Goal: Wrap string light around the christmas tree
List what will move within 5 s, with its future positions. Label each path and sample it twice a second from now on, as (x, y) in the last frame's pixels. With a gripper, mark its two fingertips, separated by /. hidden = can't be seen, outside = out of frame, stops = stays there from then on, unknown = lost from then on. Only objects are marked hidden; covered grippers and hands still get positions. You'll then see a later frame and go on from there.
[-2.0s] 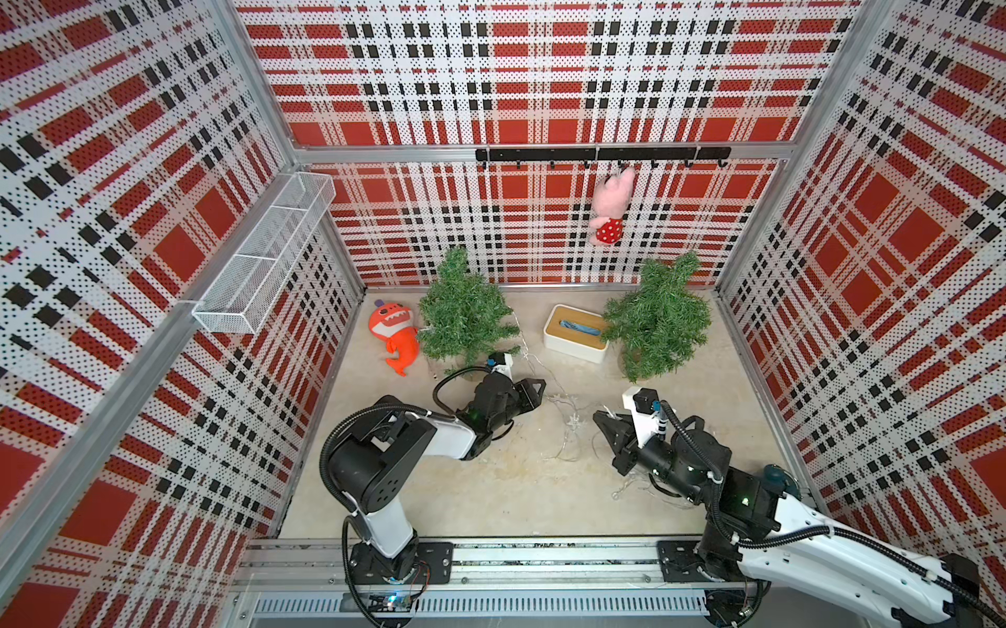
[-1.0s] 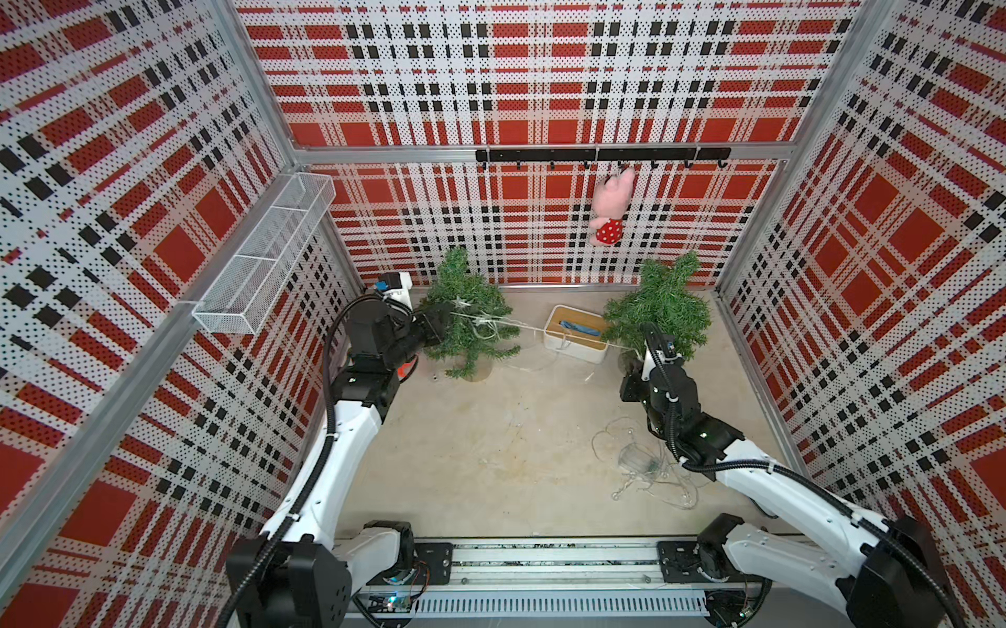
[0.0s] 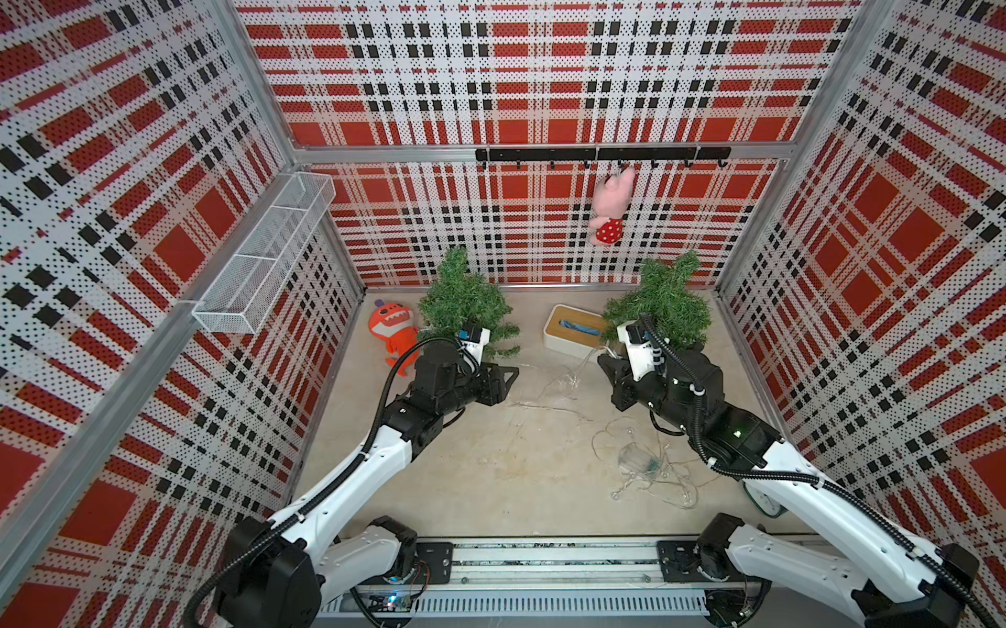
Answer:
star string light: (538, 383) (538, 383) (539, 387) (543, 390) (549, 388) (535, 379) (529, 366) (528, 347) (515, 361) (509, 342) (510, 365)
robot's left gripper: (497, 367)/(516, 370) (493, 366)/(512, 364) (485, 373)/(486, 373) (510, 365)/(530, 369) (546, 375)/(567, 390) (545, 353)/(546, 353) (521, 321)/(521, 321) (529, 301)/(529, 301) (514, 348)/(515, 348) (479, 328)/(480, 328) (531, 341)/(532, 341)
robot's right gripper: (599, 360)/(601, 358) (589, 388)/(591, 387) (584, 389)/(586, 387) (580, 384)/(582, 383) (588, 362)/(590, 361) (579, 366)/(581, 365) (579, 364)/(581, 364) (578, 324)/(580, 323) (522, 339)/(523, 338) (549, 323)/(549, 323) (530, 349)/(531, 349)

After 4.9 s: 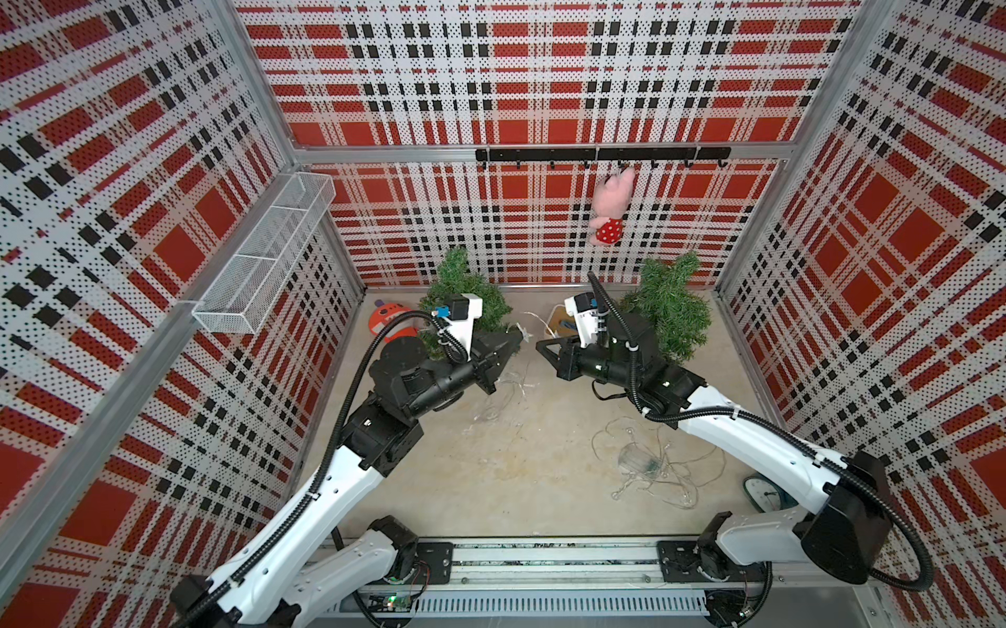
star string light: (509, 364) (512, 367) (534, 370) (542, 367) (544, 363) (544, 359) (544, 353) (523, 330) (470, 302) (439, 290) (435, 297)
robot's left gripper: (522, 336)/(523, 336) (521, 342)/(522, 343) (540, 391)/(545, 395) (514, 390)/(535, 403) (512, 391)/(538, 403) (511, 381)/(533, 391) (535, 394)/(536, 395) (488, 343)/(489, 343) (394, 272)/(395, 271) (294, 260)/(295, 259) (328, 195)/(329, 195)
robot's right gripper: (536, 347)/(538, 346) (518, 348)/(519, 348) (551, 321)/(552, 320) (560, 312)/(562, 311) (564, 313)/(566, 312) (566, 305)/(569, 304) (565, 303)/(568, 302) (582, 283)/(584, 283) (517, 258)/(518, 257) (437, 225)/(438, 224) (422, 238)/(425, 235)

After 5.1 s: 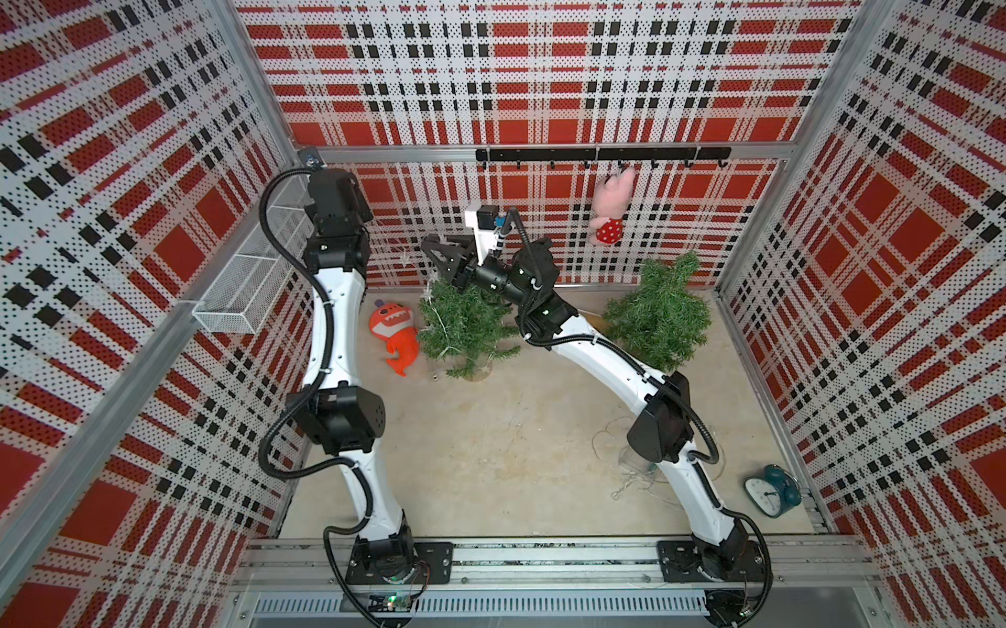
star string light: (435, 298) (450, 314) (451, 314) (454, 317) (459, 317) (462, 317) (459, 311) stops
robot's left gripper: (334, 194)/(335, 194) (420, 176)/(421, 176) (445, 184)/(445, 184) (470, 194)/(471, 194) (499, 203)/(500, 203) (511, 201)/(513, 202) (477, 200)/(487, 204) (406, 217)/(428, 214) (407, 281)/(430, 274) (436, 297)/(448, 295) (414, 287)/(415, 287)
robot's right gripper: (421, 245)/(428, 238) (477, 250)/(486, 238) (503, 235)/(516, 228) (488, 245)/(509, 236) (487, 238)/(508, 229) (499, 241)/(506, 240) stops

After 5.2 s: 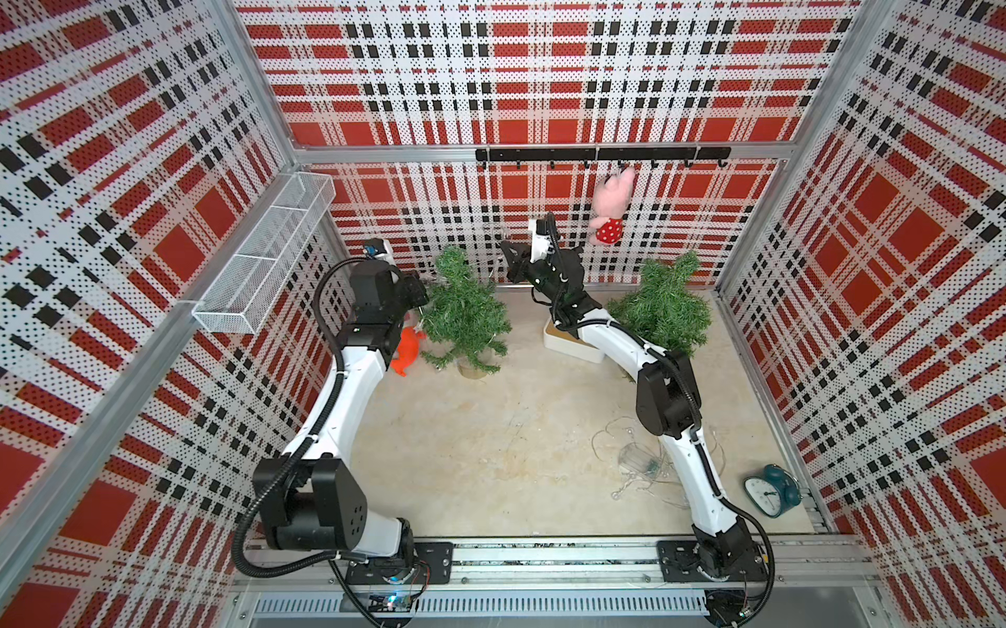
star string light: (459, 305) (472, 295) (478, 295) (486, 299) (497, 308) (498, 317) (500, 317) (503, 321) (510, 330) stops
robot's left gripper: (411, 276)/(412, 275) (426, 280)/(427, 280) (426, 279)/(426, 279) (415, 280)/(426, 276) (487, 285)/(513, 284) (522, 300)/(548, 293) (503, 294)/(523, 284) (520, 286)/(522, 284) (520, 283)/(522, 282) (522, 285)/(531, 283) (523, 290)/(536, 290)
robot's right gripper: (505, 242)/(506, 241) (524, 257)/(525, 257) (537, 260)/(538, 260) (545, 281)/(546, 281) (543, 282)/(544, 282) (547, 285)/(548, 285) (545, 283)/(546, 284) (547, 290)/(548, 290) (553, 306)/(562, 306) (538, 324)/(554, 319) (514, 335)/(534, 324)

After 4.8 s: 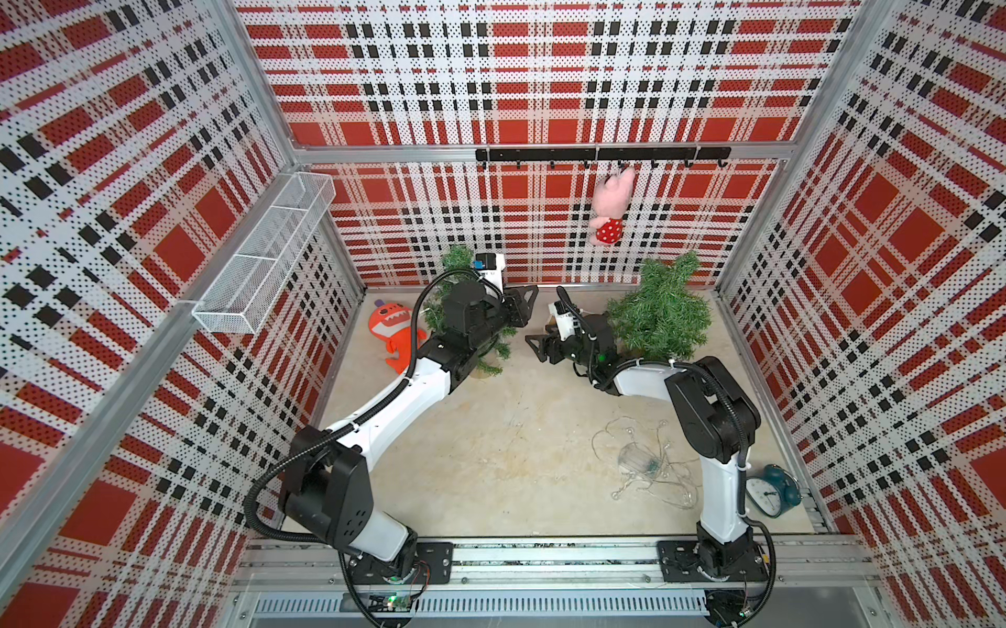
star string light: (509, 336) (505, 336) (509, 330) (516, 308) (519, 304) (522, 301) (527, 299) (525, 312) stops
robot's left gripper: (525, 289)/(537, 288) (521, 287)/(534, 288) (510, 290)/(526, 291) (489, 309)/(511, 313) (511, 322)/(532, 330) (518, 291)/(537, 295) (517, 296)/(518, 296) (539, 290)/(540, 290) (538, 305)/(551, 308) (505, 305)/(523, 310) (512, 309)/(533, 318)
robot's right gripper: (525, 338)/(544, 328) (510, 325)/(525, 319) (539, 306)/(540, 305) (546, 267)/(547, 266) (544, 258)/(545, 258) (541, 261)/(542, 261) (552, 259)/(553, 259) (546, 261)/(547, 261) (546, 280)/(546, 279) stops

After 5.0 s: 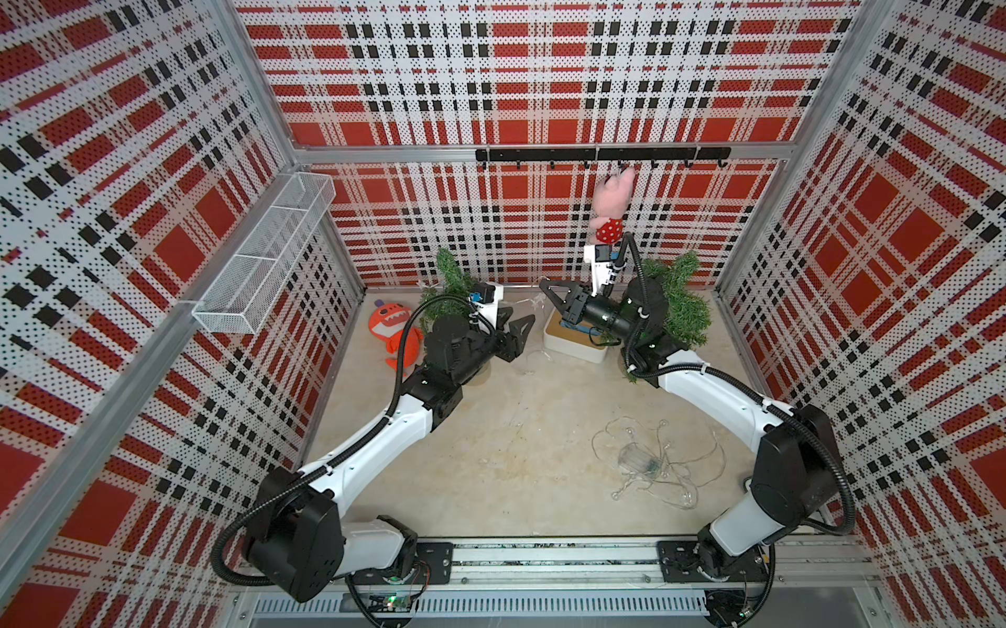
star string light: (522, 317) (516, 314) (516, 317) (519, 314) (520, 315) (520, 316) (514, 311) (517, 306) (536, 300) (563, 305) (585, 317)
small green christmas tree: (461, 316) (461, 316) (461, 316) (461, 316) (465, 316) (474, 317) (475, 317) (475, 318) (478, 319) (487, 320) (484, 327)
robot's left gripper: (512, 309)/(533, 318) (476, 304)/(502, 311) (495, 341)/(524, 345) (516, 327)/(524, 327) (509, 298)/(512, 299) (507, 347)/(512, 348) (478, 349)/(494, 351) (435, 324)/(458, 324) (464, 319)/(488, 323) (490, 317)/(514, 323) (538, 304)/(563, 317)
robot's right gripper: (541, 283)/(542, 283) (547, 286)/(547, 286) (546, 295)/(546, 294) (560, 286)/(560, 286) (567, 273)/(567, 273) (550, 270)/(551, 270) (556, 263)/(556, 263) (546, 222)/(546, 221) (543, 212)/(544, 212) (623, 189)/(624, 189) (599, 221)/(600, 220)

